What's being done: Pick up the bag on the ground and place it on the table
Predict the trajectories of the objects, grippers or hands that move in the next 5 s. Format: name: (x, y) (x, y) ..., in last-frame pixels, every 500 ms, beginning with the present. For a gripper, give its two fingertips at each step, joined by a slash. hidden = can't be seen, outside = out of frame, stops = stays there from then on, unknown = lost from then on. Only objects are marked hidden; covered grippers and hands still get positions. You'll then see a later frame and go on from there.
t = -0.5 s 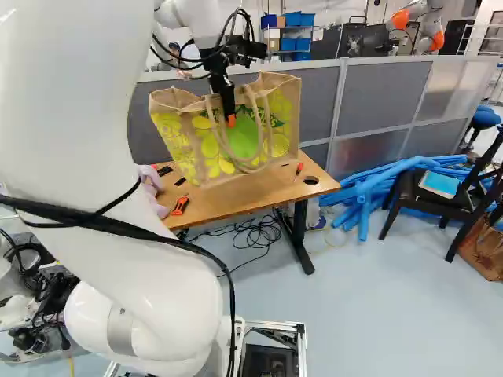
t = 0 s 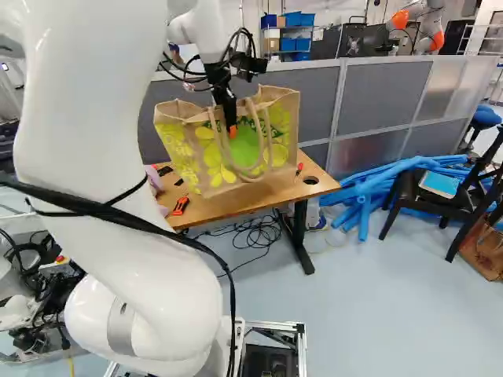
yellow and green jute tote bag: (229, 140) (232, 145) (235, 151) (236, 156) (236, 157) (235, 159) (235, 159) (235, 159) (235, 159) (235, 159) (237, 156)
black gripper with orange fingertips: (230, 136)/(233, 138) (233, 141)/(236, 144) (235, 147)/(238, 149) (236, 150)/(240, 153) (232, 146)/(244, 152) (228, 142)/(248, 152) (226, 135)/(249, 146) (225, 126)/(249, 138) (225, 118)/(247, 131) (224, 114)/(247, 128) (224, 113)/(247, 127)

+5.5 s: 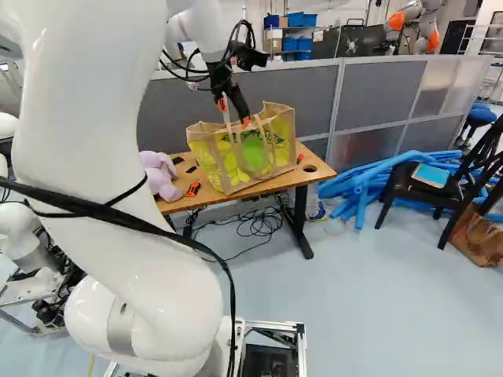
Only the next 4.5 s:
yellow and green jute tote bag: (243, 148) (249, 140) stops
black gripper with orange fingertips: (224, 112)/(247, 126) (224, 112)/(247, 126) (224, 112)/(247, 127) (223, 114)/(247, 129) (223, 118)/(248, 133) (222, 125)/(250, 139) (221, 135)/(252, 148) (221, 146)/(254, 157) (221, 158)/(255, 166) (221, 169)/(255, 173)

